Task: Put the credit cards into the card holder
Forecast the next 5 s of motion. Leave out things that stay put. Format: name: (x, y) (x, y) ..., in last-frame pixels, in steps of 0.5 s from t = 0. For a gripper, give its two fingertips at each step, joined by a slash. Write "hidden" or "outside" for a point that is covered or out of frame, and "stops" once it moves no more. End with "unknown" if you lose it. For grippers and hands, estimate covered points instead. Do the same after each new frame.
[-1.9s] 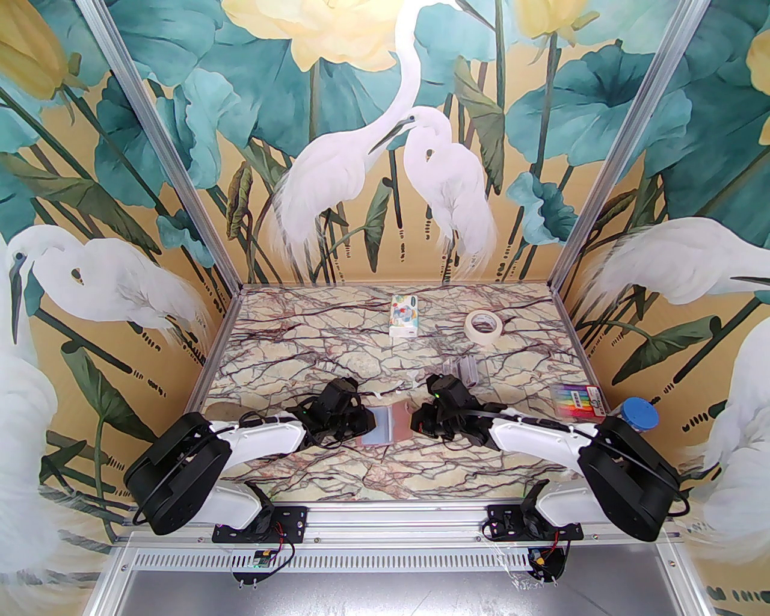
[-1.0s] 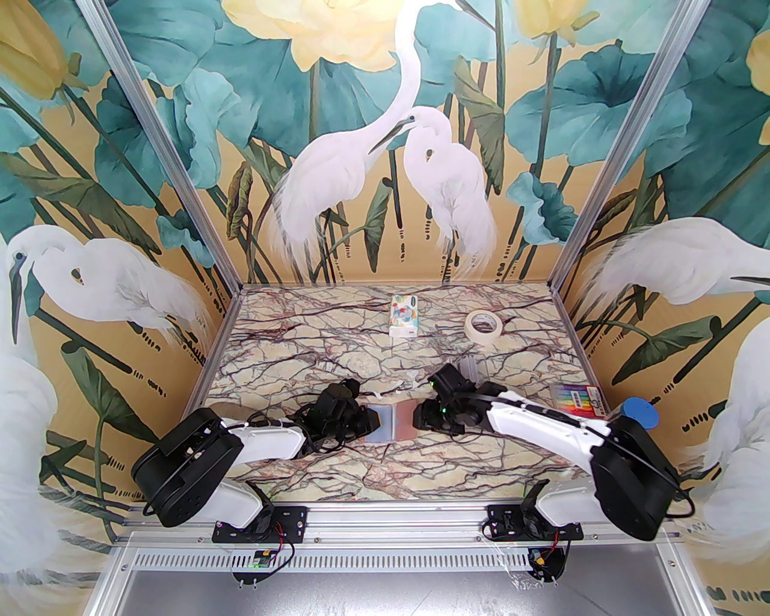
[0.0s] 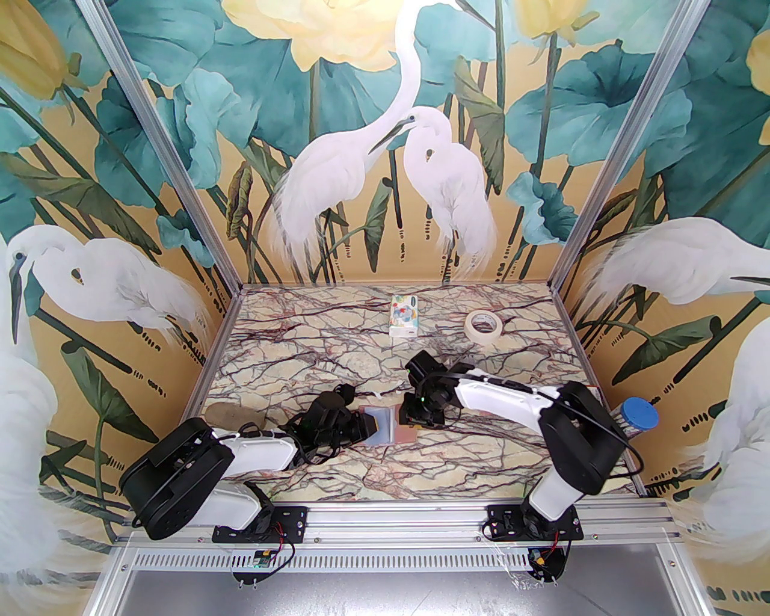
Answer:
right gripper: (407, 420)/(409, 425) (406, 422)/(408, 427) (405, 422)/(408, 427) (408, 405)/(410, 411) (413, 377)/(414, 385) (441, 361)/(444, 369) (457, 359)/(464, 364) (460, 363)/(470, 365) stops

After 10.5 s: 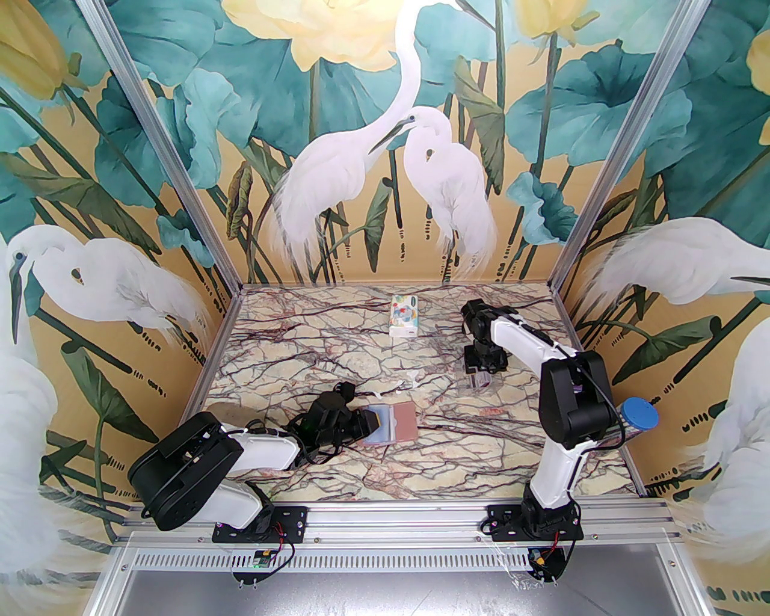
white credit card with black stripe: (480, 373) (480, 373) (482, 373) (485, 373) (488, 372) (488, 372) (488, 372) (488, 372) (489, 372) (493, 372) (496, 371)
right gripper: (470, 368)/(481, 368) (471, 368)/(481, 368) (474, 367)/(483, 367) (476, 366)/(486, 366) (478, 366)/(488, 366) (479, 366)/(488, 366) (479, 366)/(488, 366) (479, 367)/(488, 367) (481, 367)/(489, 367) (484, 367)/(492, 367) (488, 366)/(494, 366)

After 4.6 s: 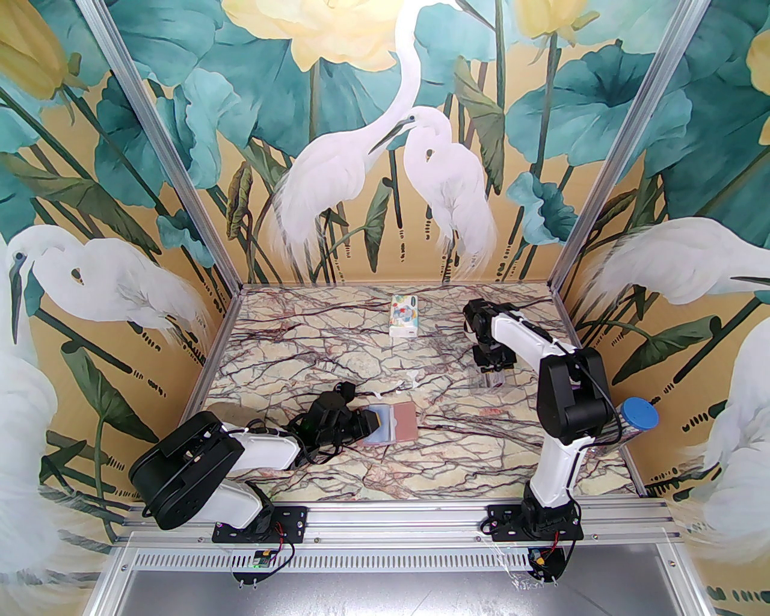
white credit card with black stripe: (493, 372) (497, 371) (498, 371) (499, 371) (494, 370) (488, 368) (416, 395) (399, 405) (397, 410) (396, 415) (397, 418)
right gripper: (485, 367)/(492, 367) (488, 366)/(494, 366) (490, 365)/(495, 365) (492, 364)/(495, 364) (489, 362)/(493, 362) (487, 359)/(491, 360) (422, 389)/(423, 392) (404, 398)/(405, 402) (402, 402)/(403, 406) (401, 406)/(402, 410) (402, 409)/(403, 413)

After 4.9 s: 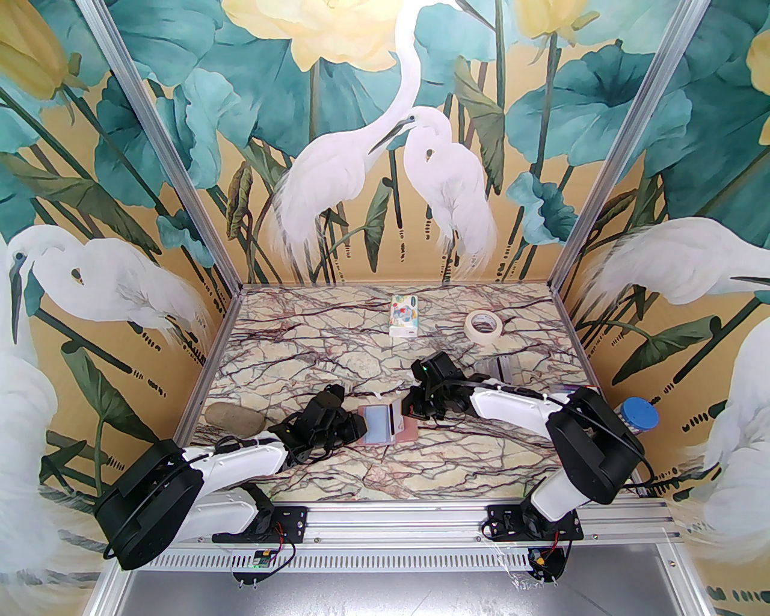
white credit card with black stripe: (397, 417) (396, 419) (395, 416) (397, 420) (395, 419) (396, 420) (397, 421) (402, 399) (401, 397) (394, 399) (394, 403)
left gripper: (365, 430)/(365, 425) (365, 431)/(365, 426) (365, 431)/(365, 426) (365, 431)/(365, 426) (365, 431)/(365, 426) (366, 431)/(366, 426) (367, 430)/(367, 425) (373, 405)/(374, 395) (374, 407)/(371, 392) (384, 411)/(378, 398) (385, 410)/(379, 400)

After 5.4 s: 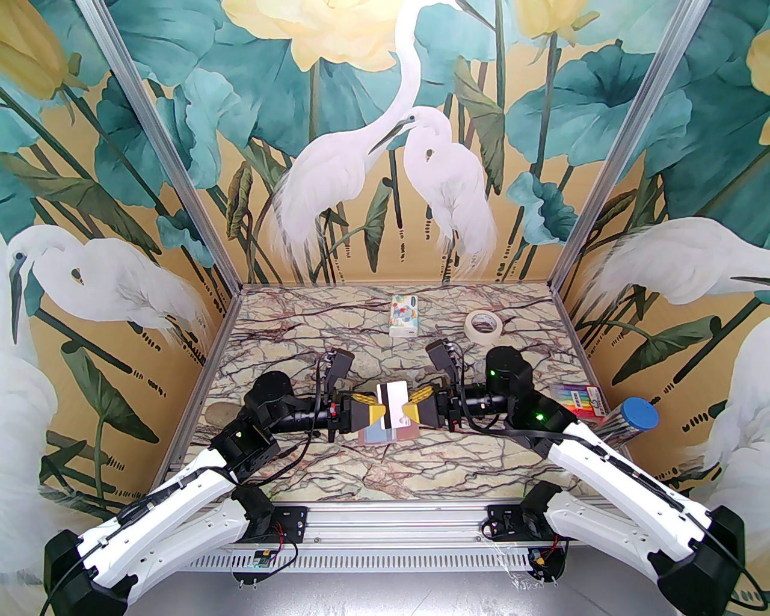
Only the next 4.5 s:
left gripper: (385, 409)/(379, 401) (388, 411)/(381, 403) (367, 396)/(363, 391) (355, 402)/(354, 398) (359, 418)/(358, 413) (361, 424)/(360, 419) stops
right gripper: (408, 398)/(402, 408) (409, 400)/(402, 409) (405, 401)/(403, 406) (404, 401)/(404, 404) (405, 404)/(405, 407) (404, 408)/(405, 411) stops

